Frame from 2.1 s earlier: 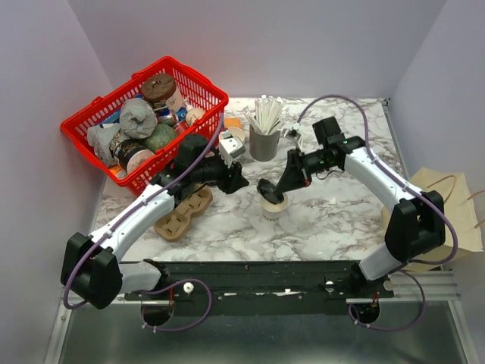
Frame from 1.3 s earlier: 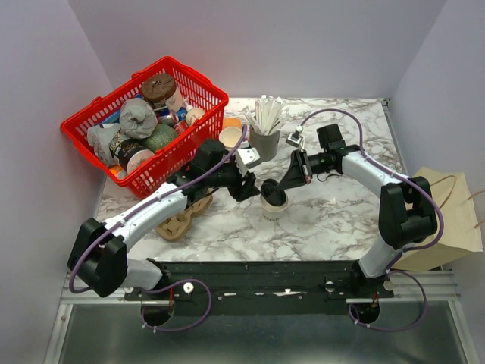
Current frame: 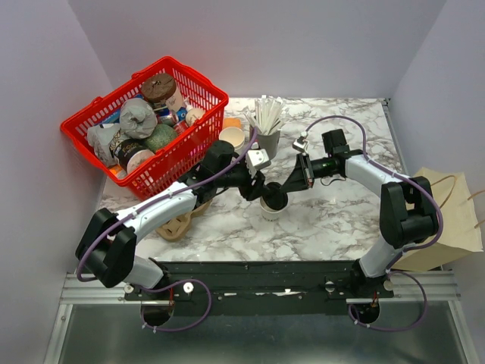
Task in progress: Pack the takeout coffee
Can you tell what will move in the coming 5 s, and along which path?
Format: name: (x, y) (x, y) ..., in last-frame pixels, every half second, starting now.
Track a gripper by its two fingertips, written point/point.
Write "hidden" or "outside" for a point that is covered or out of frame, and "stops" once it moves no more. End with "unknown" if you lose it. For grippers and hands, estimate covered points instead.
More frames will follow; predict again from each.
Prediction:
white paper coffee cup: (273, 207) (271, 209) (271, 210) (271, 210) (271, 210) (271, 211) (271, 211) (271, 211) (270, 214) (269, 217) (268, 218)
black plastic cup lid: (275, 196) (271, 199) (274, 199) (275, 199) (274, 199) (272, 202) (271, 203) (271, 204) (271, 207) (269, 210) (269, 211)
robot's left gripper: (266, 178)/(271, 192) (268, 179)/(273, 193) (268, 182)/(273, 195) (268, 185)/(272, 197) (267, 186)/(272, 199) (266, 188)/(271, 200) (266, 189)/(270, 201) (265, 192)/(270, 203) (267, 194)/(271, 205) stops
robot's right gripper: (281, 189)/(281, 190) (282, 192)/(283, 194) (283, 195)/(285, 196) (283, 194)/(287, 196) (281, 194)/(285, 194) (278, 198)/(284, 197) (277, 200)/(283, 199) (278, 201)/(283, 199) (276, 204)/(280, 202) (277, 209)/(280, 209) (276, 209)/(278, 208)

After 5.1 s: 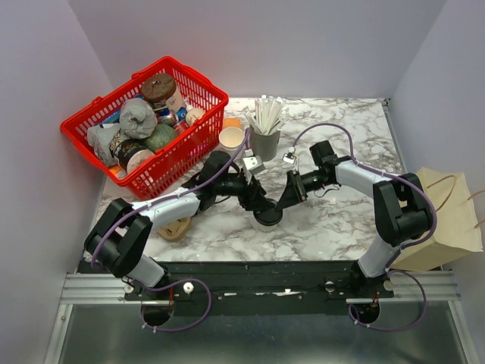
white paper coffee cup: (268, 218) (268, 218) (267, 218) (266, 218) (263, 217) (262, 217) (261, 217) (259, 216) stops
black plastic cup lid: (268, 212) (268, 212) (268, 212) (267, 212) (265, 211) (263, 210) (261, 211) (260, 210) stops
robot's left gripper: (267, 193)/(272, 204) (262, 190)/(269, 207) (256, 193)/(264, 207) (255, 198)/(263, 207) (255, 199)/(263, 204) (255, 200)/(262, 205) (256, 200)/(263, 205) (255, 198)/(261, 203) (257, 195)/(262, 199) (250, 192)/(257, 194) (249, 195)/(254, 194)
robot's right gripper: (276, 208)/(278, 207) (275, 204)/(278, 202) (276, 210)/(280, 206) (275, 214)/(278, 209) (275, 220)/(278, 215) (273, 219)/(275, 215) (269, 218)/(272, 217) (267, 219)/(273, 217) (266, 216)/(272, 214) stops

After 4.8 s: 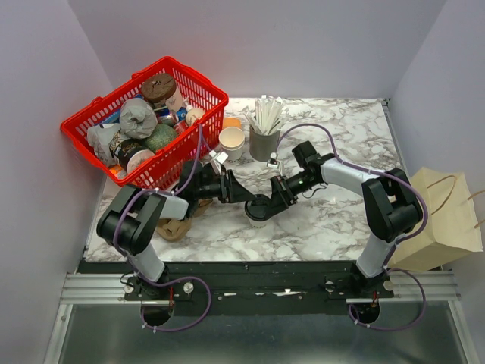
white paper coffee cup: (258, 214) (258, 212) (259, 208) (259, 208) (259, 208) (259, 207) (263, 203) (271, 194) (280, 179) (293, 159) (295, 155)
black plastic cup lid: (258, 208) (258, 206) (259, 201) (259, 201) (259, 201) (260, 201) (264, 197) (273, 187) (284, 170) (298, 149) (301, 145)
robot's left gripper: (248, 195)/(255, 196) (249, 195)/(254, 194) (250, 185)/(256, 186) (244, 166)/(255, 174) (228, 190)/(235, 209) (240, 201)/(245, 221) (251, 198)/(257, 217) (260, 186)/(269, 204) (270, 171)/(281, 186) (276, 163)/(288, 176) (277, 162)/(289, 175)
robot's right gripper: (266, 216)/(272, 212) (266, 215)/(271, 212) (266, 206)/(273, 199) (273, 192)/(279, 177) (272, 182)/(277, 161) (279, 149)/(295, 131) (284, 145)/(301, 129) (287, 146)/(305, 130) (292, 144)/(310, 130) (296, 144)/(316, 131) (297, 144)/(317, 131)

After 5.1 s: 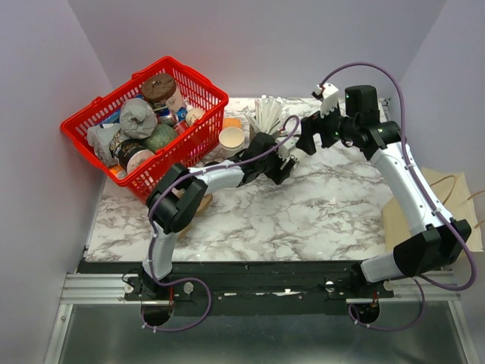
white paper coffee cup: (296, 155) (299, 150) (302, 142) (302, 147) (302, 146) (302, 146) (302, 146) (302, 146) (302, 146) (300, 156) (299, 172)
black plastic cup lid: (301, 145) (302, 144) (304, 136) (304, 140) (304, 140) (304, 140) (304, 139) (304, 139) (304, 140) (303, 149) (304, 164)
robot's left gripper: (277, 162)/(289, 175) (278, 165)/(288, 180) (284, 147)/(298, 160) (281, 155)/(296, 168) (282, 158)/(297, 170) (284, 162)/(303, 172) (292, 159)/(311, 167) (289, 161)/(309, 167) (289, 163)/(304, 167) (282, 175)/(296, 182) (284, 182)/(294, 193)
robot's right gripper: (297, 144)/(317, 131) (303, 138)/(323, 132) (323, 118)/(345, 116) (325, 126)/(345, 127) (325, 128)/(344, 130) (325, 129)/(344, 131) (326, 132)/(345, 135) (328, 134)/(347, 137) (328, 135)/(347, 139) (325, 141)/(343, 145) (314, 168)/(326, 174)

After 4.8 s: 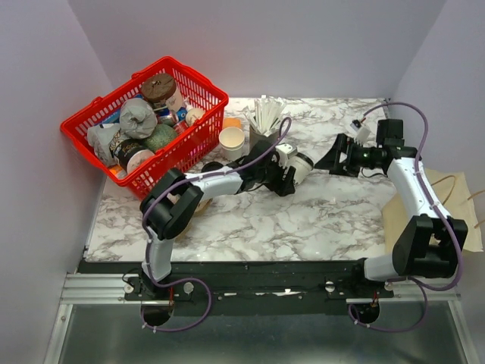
white paper coffee cup: (299, 168) (299, 177) (288, 186) (279, 181) (274, 172) (274, 169) (274, 169) (274, 168) (276, 158) (303, 148) (317, 147)
black plastic cup lid: (303, 161) (305, 170) (297, 183) (290, 179) (285, 171) (286, 169) (286, 168) (286, 167) (291, 156) (311, 145) (322, 144)
robot's left gripper: (282, 181)/(294, 191) (283, 187)/(292, 199) (271, 187)/(273, 207) (264, 182)/(266, 202) (256, 165)/(258, 184) (256, 163)/(258, 182) (256, 162)/(258, 181) (257, 162)/(259, 180) (253, 157)/(257, 182) (228, 161)/(239, 186) (220, 169)/(233, 192)
robot's right gripper: (316, 166)/(330, 171) (312, 163)/(323, 166) (313, 175)/(316, 165) (301, 176)/(306, 167) (294, 163)/(302, 168) (288, 158)/(295, 167) (285, 159)/(292, 169) (284, 161)/(291, 169) (288, 154)/(299, 154) (308, 136)/(322, 124) (318, 147)/(331, 133)

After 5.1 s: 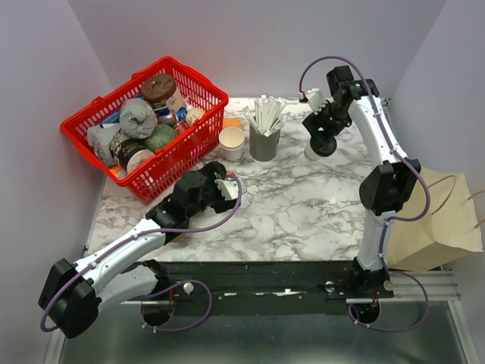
white paper coffee cup: (319, 148) (318, 154) stops
black plastic cup lid: (324, 145) (321, 151) (318, 153) stops
robot's left gripper: (220, 169)/(233, 193) (222, 170)/(234, 194) (222, 171)/(234, 195) (218, 166)/(232, 189) (181, 180)/(197, 198) (177, 196)/(190, 210) (176, 200)/(188, 212) (178, 205)/(189, 215) (180, 205)/(188, 213) stops
robot's right gripper: (317, 148)/(330, 135) (316, 155)/(328, 143) (314, 159)/(327, 146) (313, 153)/(328, 139) (317, 130)/(337, 113) (304, 126)/(324, 112) (302, 127)/(321, 114) (301, 127)/(321, 114) stops

